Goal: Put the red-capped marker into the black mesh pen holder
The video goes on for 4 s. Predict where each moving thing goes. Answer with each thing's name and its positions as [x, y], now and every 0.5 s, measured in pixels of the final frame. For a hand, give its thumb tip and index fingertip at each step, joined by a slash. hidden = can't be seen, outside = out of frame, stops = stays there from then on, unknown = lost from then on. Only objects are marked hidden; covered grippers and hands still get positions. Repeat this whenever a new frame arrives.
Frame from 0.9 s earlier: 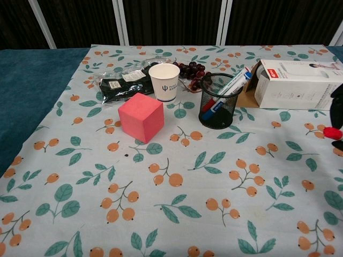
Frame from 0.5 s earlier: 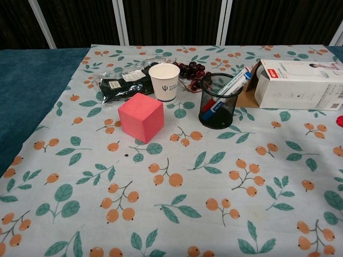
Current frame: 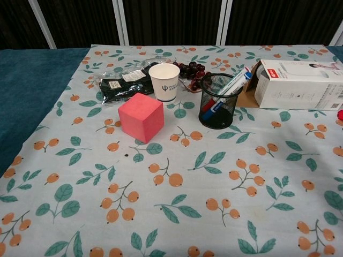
red-capped marker: [342, 117] [321, 99] [264, 67] [231, 57] [213, 58] [221, 64] [216, 85] [214, 93] [214, 93]
five-fingered robot hand: outside [310, 102]/[317, 82] [257, 72]/[268, 59] [223, 61]/[235, 52] [205, 61]/[215, 54] [215, 67]/[223, 58] [219, 72]/[225, 45] [240, 75]/[247, 25] [258, 76]/[267, 11]

